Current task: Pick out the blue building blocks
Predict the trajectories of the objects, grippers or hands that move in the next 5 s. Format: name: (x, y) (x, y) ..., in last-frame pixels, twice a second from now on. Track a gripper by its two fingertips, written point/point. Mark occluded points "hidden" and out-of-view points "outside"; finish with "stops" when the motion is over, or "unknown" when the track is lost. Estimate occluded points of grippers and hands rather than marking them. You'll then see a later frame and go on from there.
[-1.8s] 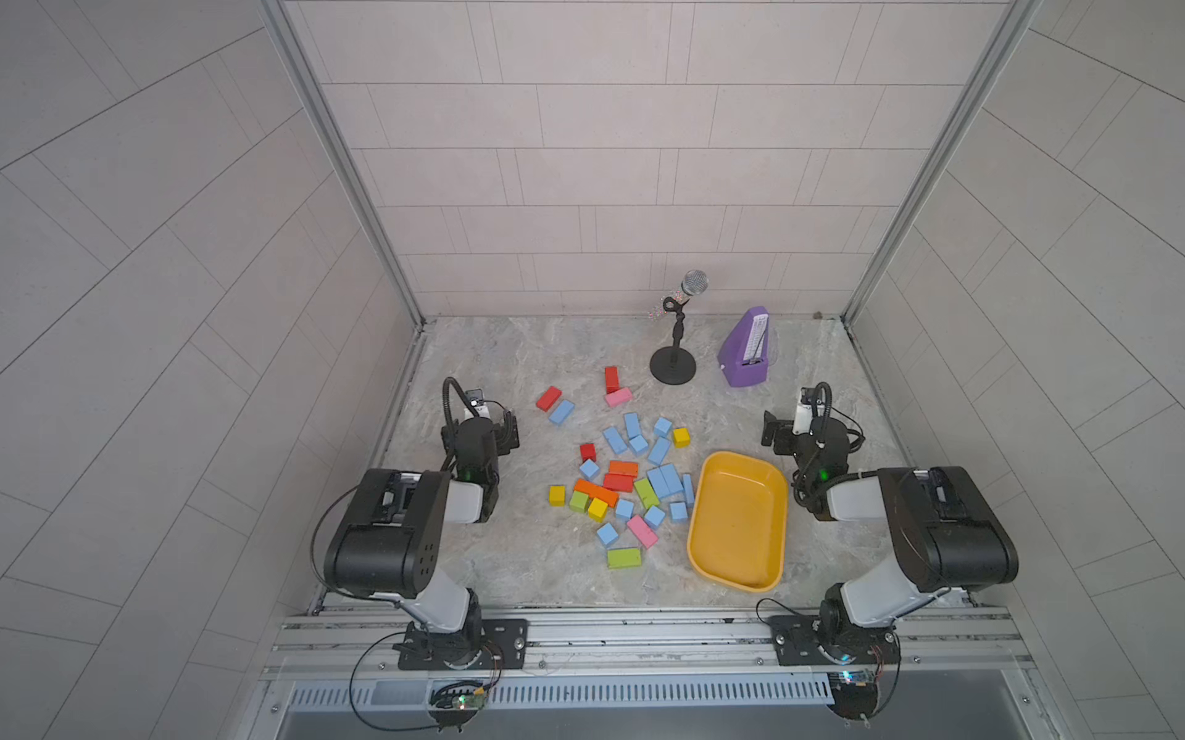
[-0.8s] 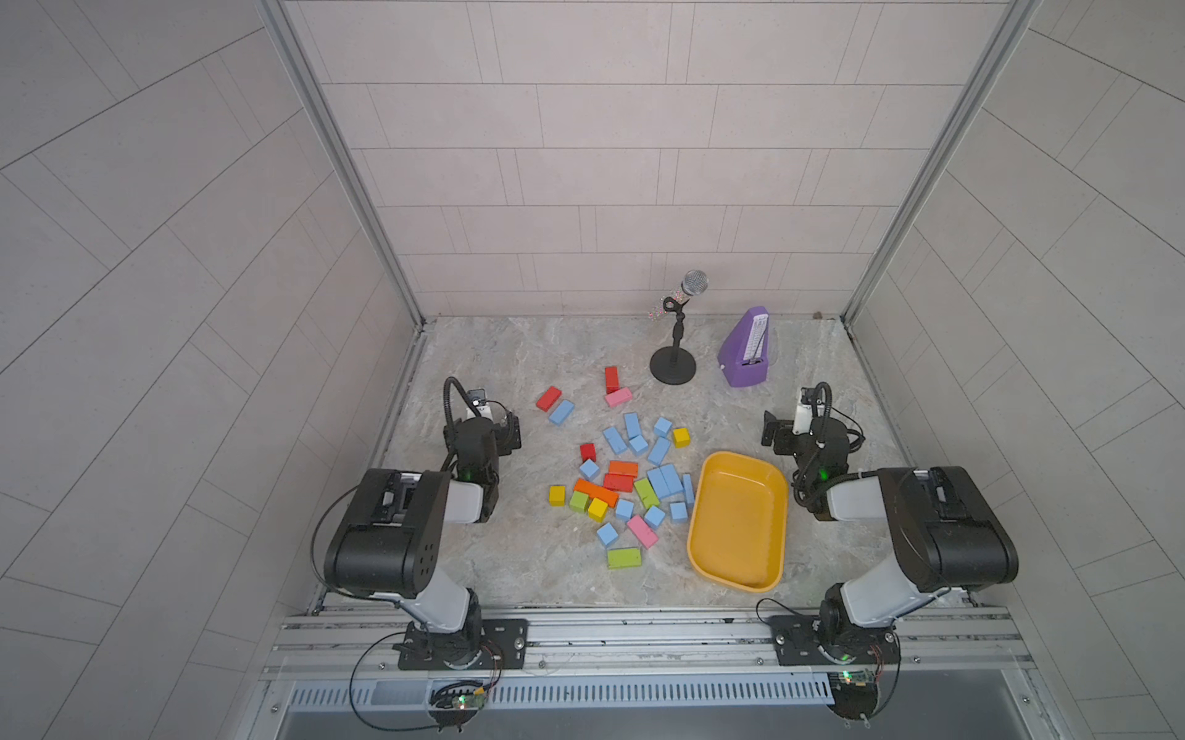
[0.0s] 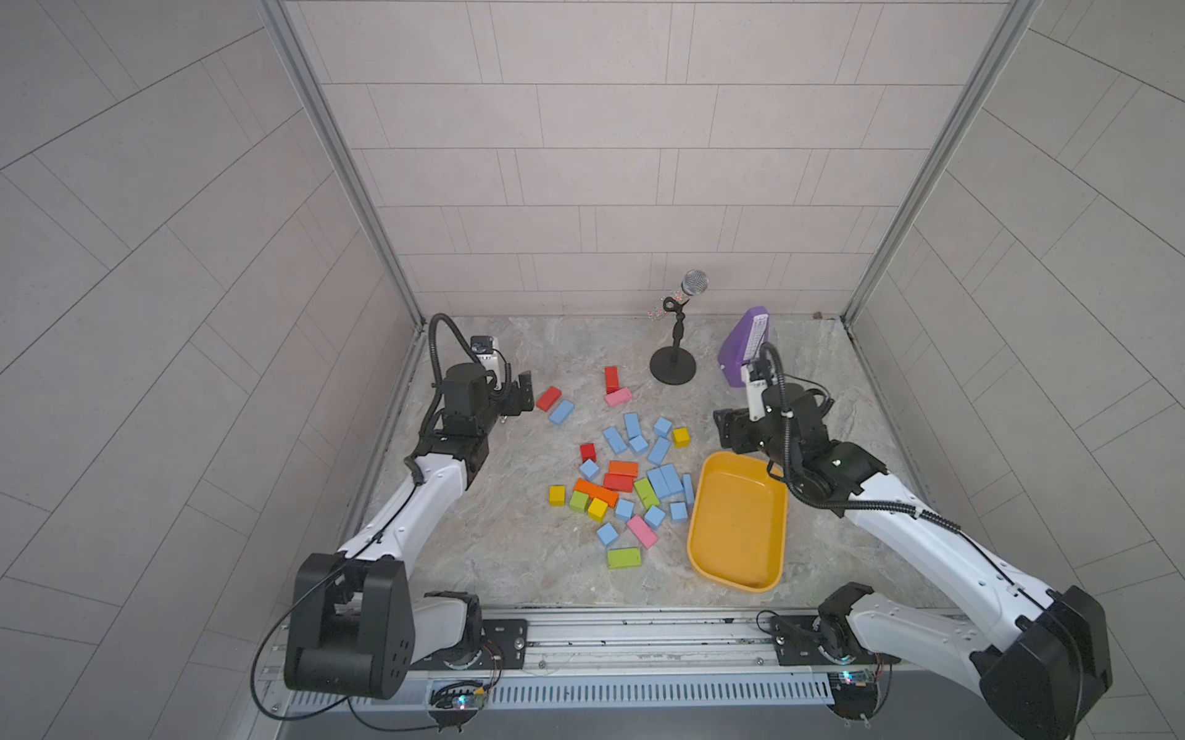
yellow plastic tray: (737, 520) (737, 521) (755, 511) (760, 486) stops
long blue block: (687, 488) (687, 488) (687, 488) (687, 488) (687, 488) (687, 488) hidden hidden hidden hidden (737, 464)
left gripper: (480, 407)/(530, 407) (485, 423)/(534, 422) (487, 429)/(535, 427) (487, 431)/(535, 429) (493, 434)/(541, 433) (497, 436)/(545, 436) (498, 437)/(546, 437) (499, 437)/(547, 437) (501, 437)/(549, 438) (504, 439)/(552, 442) (509, 440)/(557, 444)
right gripper: (718, 440)/(768, 442) (701, 484)/(723, 486) (705, 490)/(717, 492) (707, 467)/(718, 467) (692, 464)/(716, 458) (678, 471)/(708, 461) (673, 487)/(701, 475) (676, 492)/(697, 485) (697, 477)/(712, 474) (746, 452)/(761, 451) (748, 458)/(763, 457)

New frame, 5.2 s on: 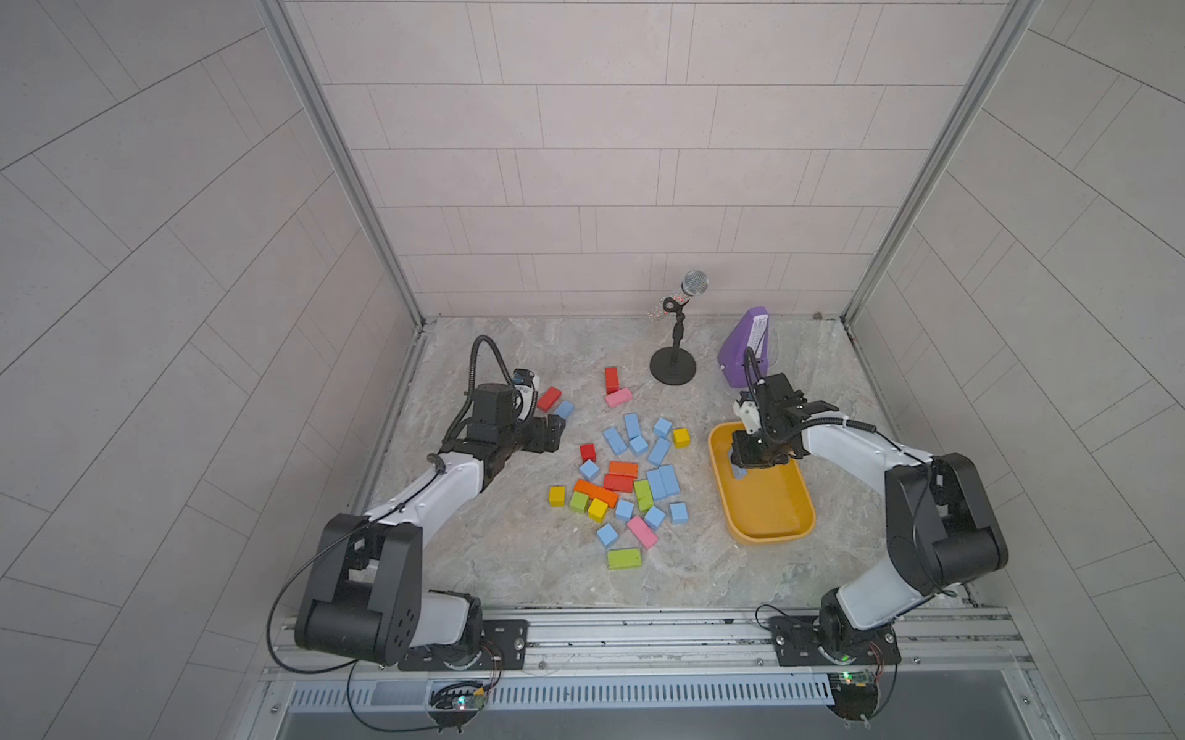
left gripper: (509, 440)/(557, 444) (509, 440)/(557, 446) (513, 442)/(561, 448) (515, 442)/(563, 449) (515, 442)/(563, 448) (538, 444)/(585, 456) (546, 444)/(592, 459) (544, 440)/(591, 457) (544, 438)/(591, 455) (544, 438)/(590, 455) (535, 436)/(582, 450)
right gripper: (731, 461)/(746, 459) (717, 459)/(737, 455) (698, 480)/(725, 471) (679, 507)/(707, 497) (672, 511)/(693, 506) (720, 467)/(737, 465) (746, 453)/(763, 451) (723, 453)/(742, 449) (717, 455)/(745, 448) (699, 467)/(728, 458) (696, 456)/(722, 446)

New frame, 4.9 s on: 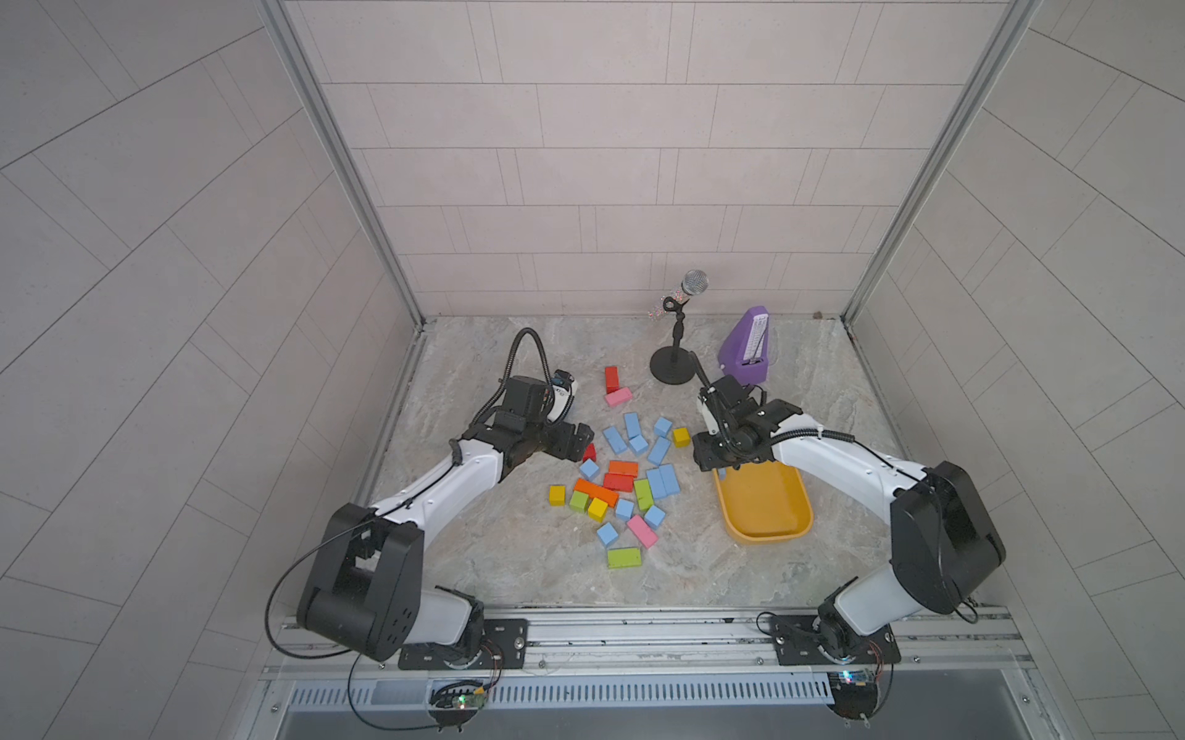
left gripper: (539, 437)/(585, 451) (511, 433)/(559, 438) (507, 430)/(555, 434) (506, 431)/(554, 435) (524, 432)/(572, 442) (550, 434)/(597, 450) (561, 431)/(605, 449) stops
right gripper: (702, 459)/(728, 450) (659, 437)/(687, 425) (654, 431)/(679, 420) (655, 429)/(672, 421) (697, 439)/(713, 434) (758, 455)/(775, 453) (761, 462)/(778, 460) (749, 448)/(766, 446) (740, 446)/(757, 444) (734, 448)/(755, 444) (723, 453)/(748, 448)

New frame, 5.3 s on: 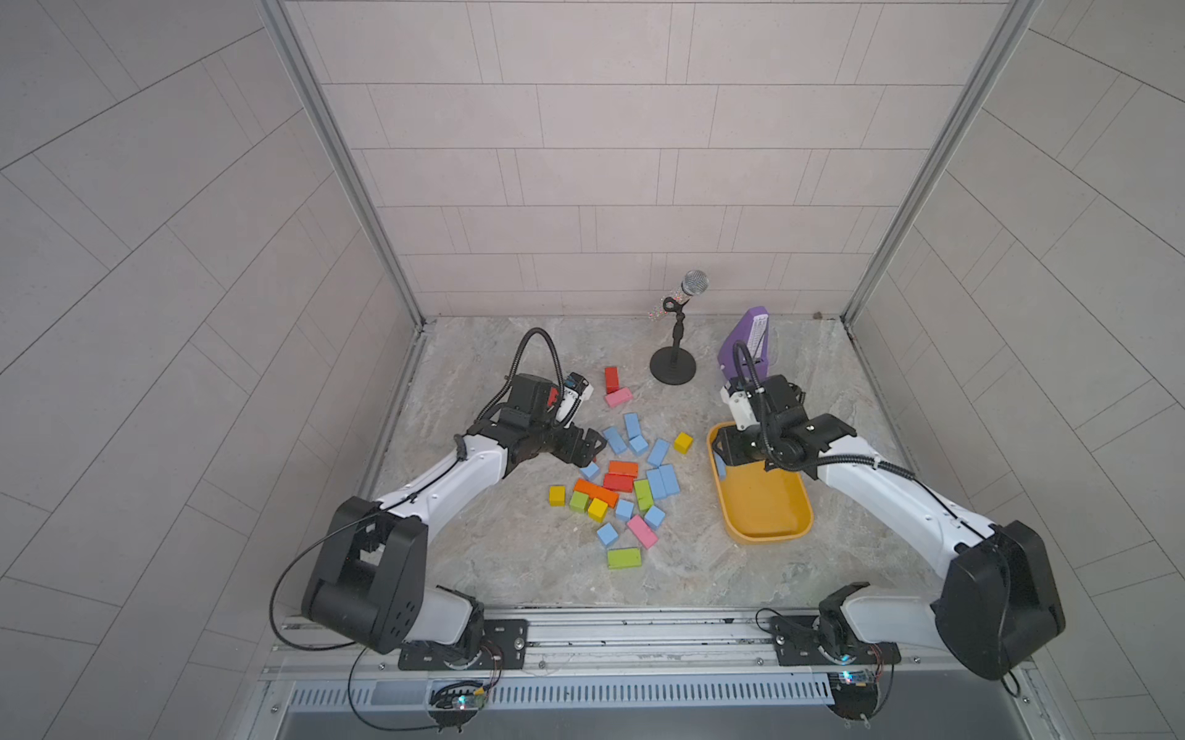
long blue block: hidden hidden (561, 411) hidden hidden hidden hidden (587, 405) (602, 399) (622, 416) (633, 429)
left gripper: (559, 429)/(602, 450) (560, 430)/(594, 458) (560, 421)/(579, 455) (562, 405)/(571, 439) (560, 405)/(569, 430) (558, 405)/(567, 422) (566, 404)/(577, 417) (576, 403)/(589, 413) (596, 403)/(607, 414) (618, 418)/(624, 432) (630, 430)/(633, 446)
right gripper: (717, 455)/(744, 450) (684, 472)/(708, 497) (690, 474)/(716, 508) (693, 476)/(718, 509) (694, 478)/(718, 511) (696, 481)/(718, 512) (694, 475)/(716, 508) (691, 467)/(713, 502) (681, 456)/(707, 491) (671, 449)/(702, 485) (659, 439)/(677, 472)

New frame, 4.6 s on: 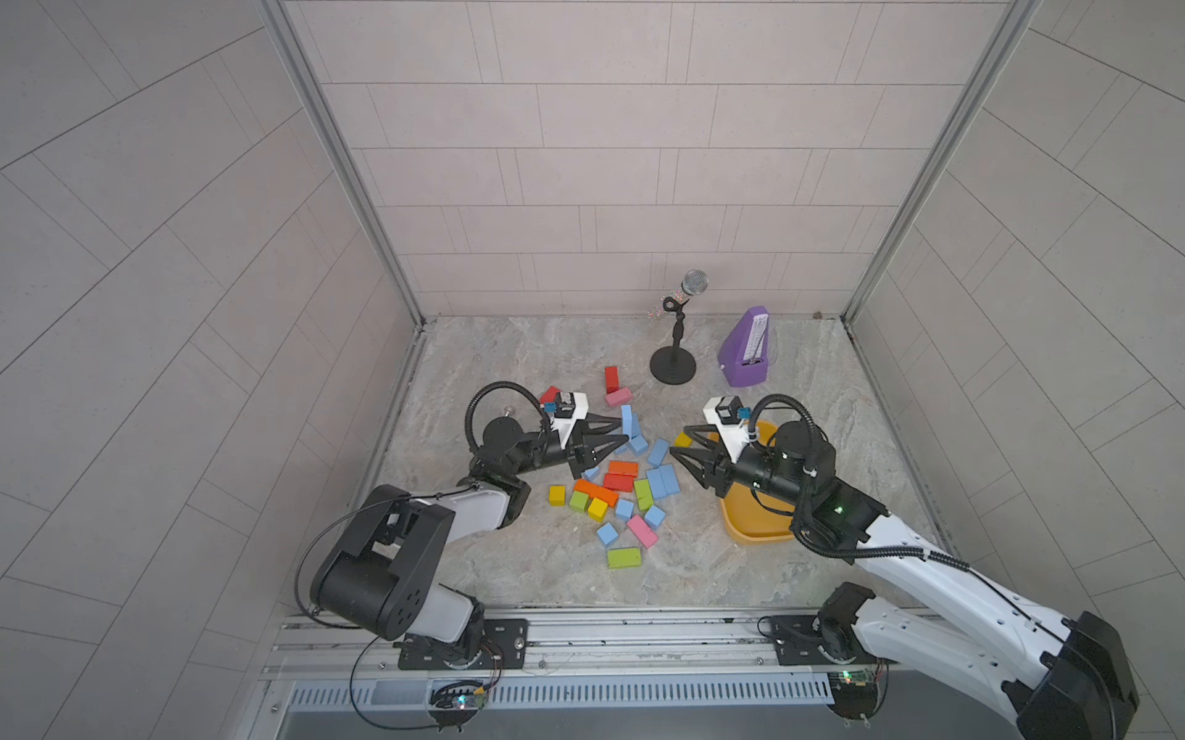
long blue block: (626, 420) (635, 431) (643, 440) (648, 435) hidden (768, 452) (764, 455) hidden hidden hidden hidden
left gripper: (622, 422)/(628, 437) (631, 432)/(635, 448) (638, 440)/(641, 458) (638, 436)/(646, 462) (631, 427)/(648, 450) (631, 427)/(648, 450) (629, 429)/(647, 451) (617, 425)/(636, 447) (589, 425)/(605, 453) (571, 444)/(575, 476) (592, 455)/(579, 479)
right gripper: (668, 448)/(702, 485) (656, 436)/(671, 469) (645, 429)/(645, 455) (652, 432)/(653, 443) (743, 425)/(755, 431) (759, 448)/(776, 446) (754, 445)/(778, 443) (708, 450)/(735, 469) (681, 455)/(707, 489) stops

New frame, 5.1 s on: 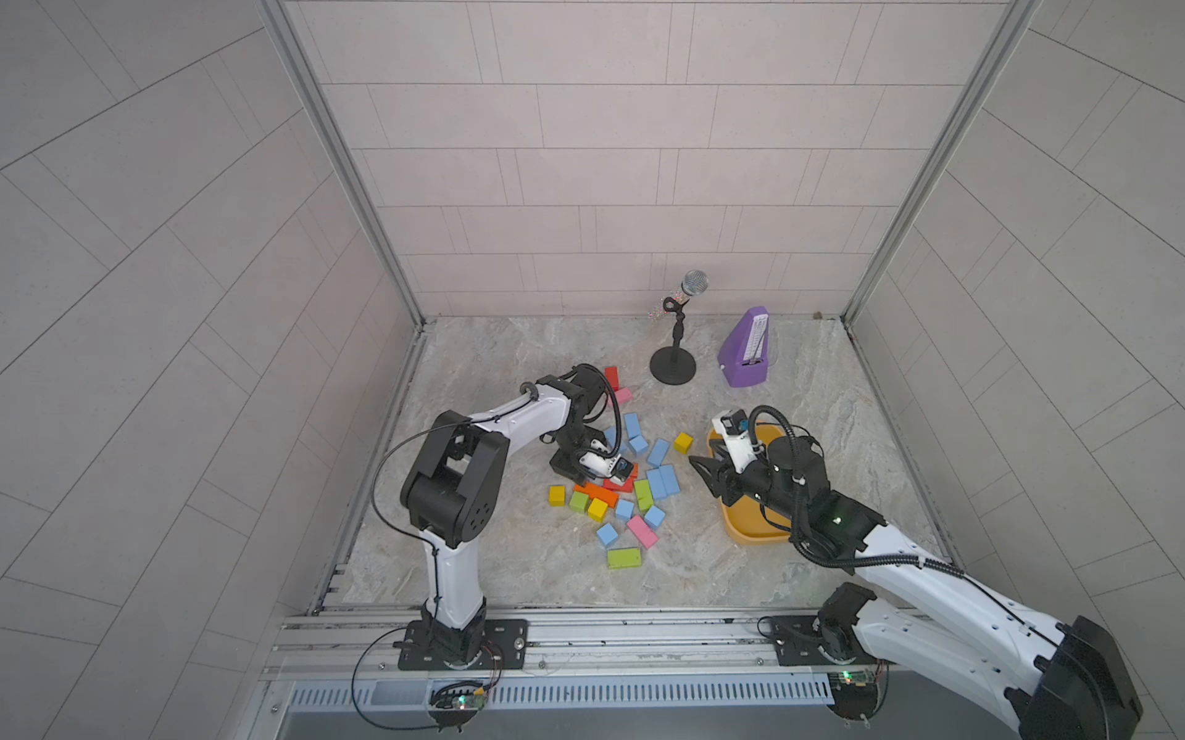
small blue cube: hidden hidden hidden (622, 464) (627, 464) (644, 457) hidden hidden hidden (765, 446) hidden
left gripper: (596, 457)/(580, 479) (596, 453)/(584, 469) (600, 446)/(598, 459) (617, 455)/(615, 471) (625, 457)/(623, 474) (627, 451)/(631, 481) (624, 445)/(639, 477) (620, 445)/(639, 476) (618, 446)/(636, 477) (618, 446)/(635, 477) (548, 420)/(585, 440)
right gripper: (689, 457)/(715, 494) (691, 454)/(716, 489) (676, 455)/(698, 479) (648, 447)/(653, 467) (631, 453)/(632, 467) (642, 449)/(644, 461) (721, 446)/(734, 449) (751, 445)/(768, 443) (751, 442)/(771, 438) (739, 437)/(768, 431) (652, 446)/(681, 433)

